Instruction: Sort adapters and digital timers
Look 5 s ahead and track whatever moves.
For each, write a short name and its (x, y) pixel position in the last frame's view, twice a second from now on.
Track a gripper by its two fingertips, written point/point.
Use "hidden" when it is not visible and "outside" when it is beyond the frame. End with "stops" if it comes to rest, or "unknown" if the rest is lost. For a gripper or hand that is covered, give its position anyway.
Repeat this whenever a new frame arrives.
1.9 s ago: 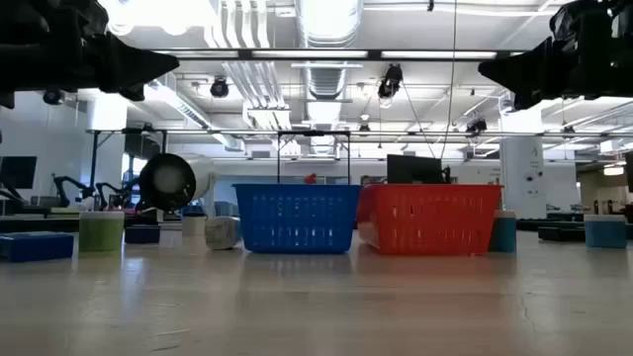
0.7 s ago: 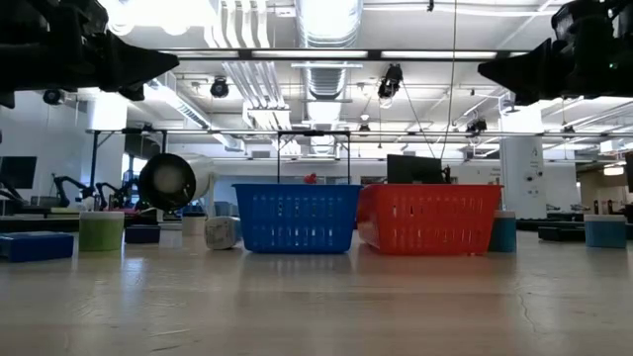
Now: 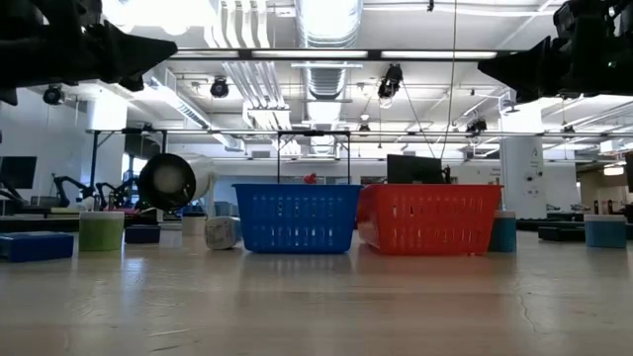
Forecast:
robot's left gripper: (176, 49)/(175, 49) (176, 49)/(175, 49) (176, 49)/(176, 49) (179, 55)/(179, 54) (181, 60)/(181, 60) stops
robot's right gripper: (478, 66)/(478, 66) (478, 61)/(478, 61) (474, 72)/(474, 72) (459, 96)/(459, 96) (469, 103)/(469, 103) (484, 138)/(481, 140) (504, 180)/(512, 182) (499, 208)/(508, 207) (496, 215)/(505, 213) (500, 224)/(508, 221) (498, 226)/(502, 224)

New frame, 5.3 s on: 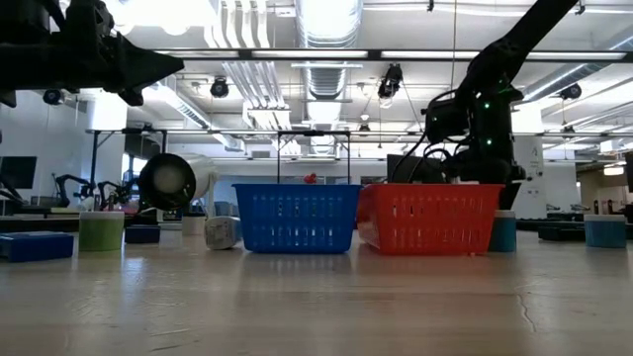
black power adapter: hidden (422, 115) (436, 102) (460, 80) (466, 85) (449, 86) (432, 88) (407, 124) (407, 170) (408, 217) (408, 236)
robot's right gripper: (497, 225)/(500, 224) (428, 147)/(430, 152) (439, 72)/(437, 80) (460, 75)/(457, 83) (465, 83)/(461, 89) (464, 86)/(460, 92) (435, 83)/(431, 88) (413, 125)/(405, 124) (413, 187)/(401, 185) (423, 221)/(409, 218) (424, 217)/(404, 214)

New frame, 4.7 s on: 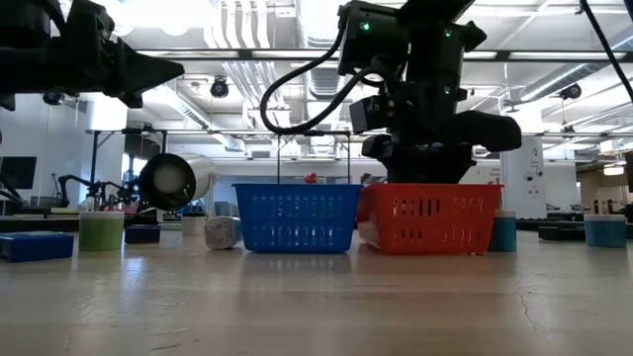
robot's left gripper: (183, 70)/(182, 70) (183, 70)/(182, 70) (183, 72)/(183, 72) (185, 79)/(185, 79) (190, 90)/(190, 90) (190, 84)/(190, 84) (205, 53)/(205, 53) (254, 111)/(254, 111) (249, 185)/(245, 187) (253, 198)/(244, 206) (251, 218)/(237, 224)
robot's right gripper: (424, 222)/(408, 219) (417, 187)/(398, 186) (400, 8)/(392, 16) (462, 25)/(462, 25) (472, 45)/(472, 45) (476, 49)/(476, 49) (473, 43)/(473, 43) (468, 49)/(468, 49) (467, 73)/(467, 73) (468, 77)/(468, 77) (469, 82)/(468, 82)

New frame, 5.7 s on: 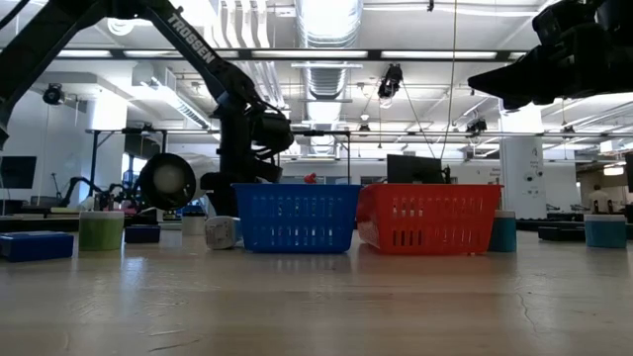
white square digital timer: hidden hidden hidden (243, 99) (222, 67) (200, 54) (179, 33) (178, 39) (181, 45) (186, 49) (194, 51)
robot's left gripper: (241, 232)/(227, 238) (241, 235)/(229, 238) (253, 181)/(244, 183) (256, 85)/(257, 73) (224, 93)/(220, 78) (211, 57)/(194, 36) (196, 51)/(177, 33) (190, 39)/(165, 23) (193, 52)/(177, 33) (195, 51)/(166, 32) (207, 61)/(195, 41)
robot's right gripper: (468, 82)/(468, 82) (468, 82)/(468, 82) (468, 83)/(468, 83) (469, 83)/(469, 83) (467, 73)/(467, 73) stops

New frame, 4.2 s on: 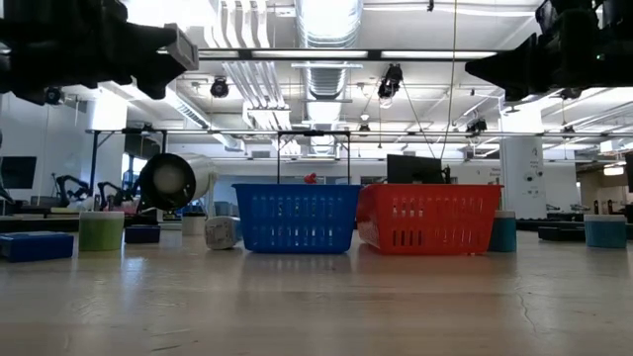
white square digital timer: (182, 47) (189, 50) (217, 56) (275, 108) (308, 169) (298, 205) (291, 234) stops
robot's left gripper: (196, 59)/(176, 39) (201, 55)/(178, 36) (224, 63)/(216, 40) (299, 112)/(295, 94) (312, 193)/(308, 190) (305, 223)/(300, 224) (305, 226)/(300, 229) (322, 97)/(315, 83) (228, 35)/(228, 35) (160, 23)/(159, 23) (167, 58)/(167, 58)

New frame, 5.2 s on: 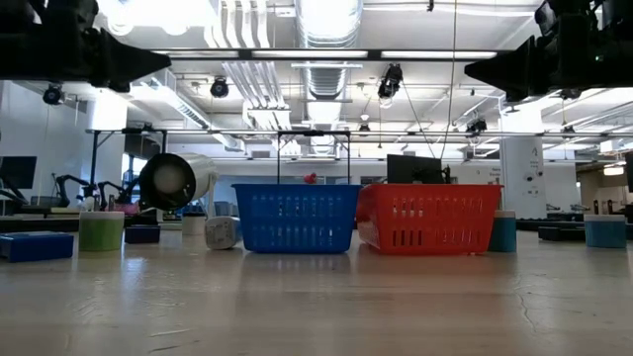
blue round digital timer: (605, 231) (605, 231) (605, 231) (605, 231) (605, 231) (606, 231) (603, 228) (575, 217) (480, 115) (471, 64) (480, 72)
robot's right gripper: (465, 70)/(465, 70) (479, 102)/(479, 102) (556, 153)/(556, 155) (586, 182)/(585, 189) (616, 217)/(615, 215) (608, 224)/(607, 223) (610, 237)/(608, 236) (585, 227)/(581, 229) (469, 103)/(464, 112) (467, 60)/(463, 68) (479, 52)/(473, 59)

